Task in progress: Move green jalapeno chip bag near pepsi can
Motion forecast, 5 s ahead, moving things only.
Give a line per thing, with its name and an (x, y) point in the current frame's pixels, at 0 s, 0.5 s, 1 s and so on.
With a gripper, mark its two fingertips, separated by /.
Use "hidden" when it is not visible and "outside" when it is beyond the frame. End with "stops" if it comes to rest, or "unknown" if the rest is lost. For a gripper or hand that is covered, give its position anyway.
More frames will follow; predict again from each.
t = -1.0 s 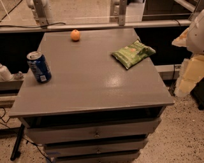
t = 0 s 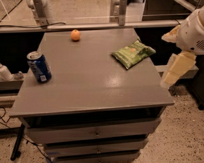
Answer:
green jalapeno chip bag: (133, 54) (133, 54) (133, 54) (133, 54) (131, 55) (128, 56) (126, 58) (117, 62) (105, 63) (96, 60) (86, 58)
robot gripper: (164, 86)/(162, 38) (154, 75)/(156, 35) (144, 65)/(150, 32) (142, 62)/(149, 38) (141, 57)/(145, 45) (140, 54)/(141, 49) (139, 53)/(141, 49) (128, 52)/(129, 49) (115, 51)/(116, 47) (105, 47)/(106, 44) (94, 46)/(95, 43)

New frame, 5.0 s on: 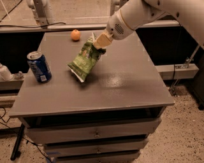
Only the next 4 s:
green jalapeno chip bag: (86, 58) (75, 59) (65, 59) (60, 62) (59, 64) (66, 70) (69, 72) stops
blue pepsi can: (39, 67) (39, 67) (38, 67) (31, 70) stops
robot gripper: (94, 46)/(95, 43) (82, 45)/(83, 42) (70, 46)/(72, 42) (64, 48)/(66, 44) (63, 49)/(64, 46) (59, 58)/(69, 38) (57, 63)/(71, 34) (88, 57)/(101, 27) (133, 49)/(142, 18)

